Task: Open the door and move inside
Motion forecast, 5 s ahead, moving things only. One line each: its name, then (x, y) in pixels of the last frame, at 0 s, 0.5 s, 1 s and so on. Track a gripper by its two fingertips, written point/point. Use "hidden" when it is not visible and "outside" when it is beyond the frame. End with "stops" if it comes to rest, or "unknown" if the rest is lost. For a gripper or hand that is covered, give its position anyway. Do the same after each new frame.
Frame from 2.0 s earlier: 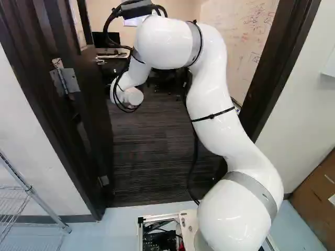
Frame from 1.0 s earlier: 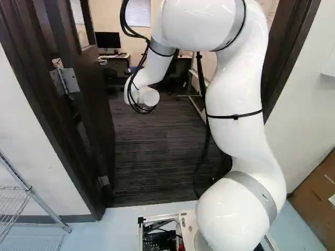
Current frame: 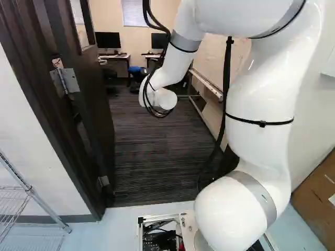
dark wooden door: (86, 89) (86, 89) (86, 89) (86, 89) (86, 89) (86, 89) (86, 89) (86, 89) (85, 91) (83, 94) (80, 98)
robot's right gripper: (138, 89)/(158, 88) (141, 90)/(161, 89) (146, 91)/(166, 91) (154, 95)/(175, 95) (164, 103)/(185, 102) (170, 110)/(192, 109) (173, 113)/(196, 112) stops

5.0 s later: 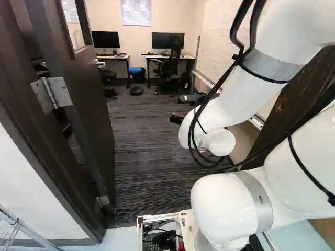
dark wooden door: (80, 98) (75, 105) (68, 115) (61, 124) (55, 133) (49, 141) (44, 147) (40, 153) (37, 162) (33, 173) (30, 195)

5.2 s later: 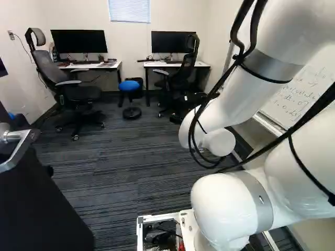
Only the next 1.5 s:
dark wooden door: (29, 204) (24, 220) (15, 238) (13, 240)

